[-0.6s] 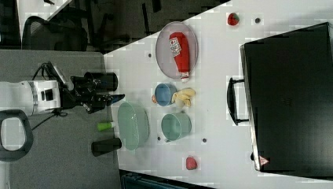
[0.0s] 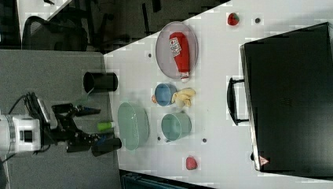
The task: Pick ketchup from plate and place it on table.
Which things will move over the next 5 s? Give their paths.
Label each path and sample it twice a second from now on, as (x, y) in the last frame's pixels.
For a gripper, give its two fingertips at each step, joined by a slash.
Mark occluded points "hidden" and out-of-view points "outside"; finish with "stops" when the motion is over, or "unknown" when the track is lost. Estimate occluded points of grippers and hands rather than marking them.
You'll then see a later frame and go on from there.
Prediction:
red ketchup bottle: (180, 54) (180, 54) (180, 54) (180, 54) (180, 54) (180, 53) (179, 51) (176, 52) (166, 57) (133, 61) (153, 82)
black robot gripper: (114, 136)/(100, 111) (138, 115)/(124, 97) (160, 94)/(147, 84) (171, 78)/(165, 75) (186, 69)/(182, 67) (191, 57)/(186, 56) (190, 53)/(185, 52) (187, 52)/(181, 51) (177, 59)/(172, 57) (147, 63)/(141, 62) (166, 84)/(161, 82)

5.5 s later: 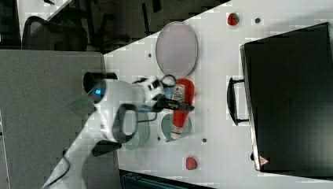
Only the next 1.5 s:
red ketchup bottle: (182, 106) (197, 113) (204, 116) (204, 116)
black robot gripper: (194, 108)/(188, 106) (204, 115)/(199, 111) (180, 115)/(173, 106) (127, 111)/(118, 93)

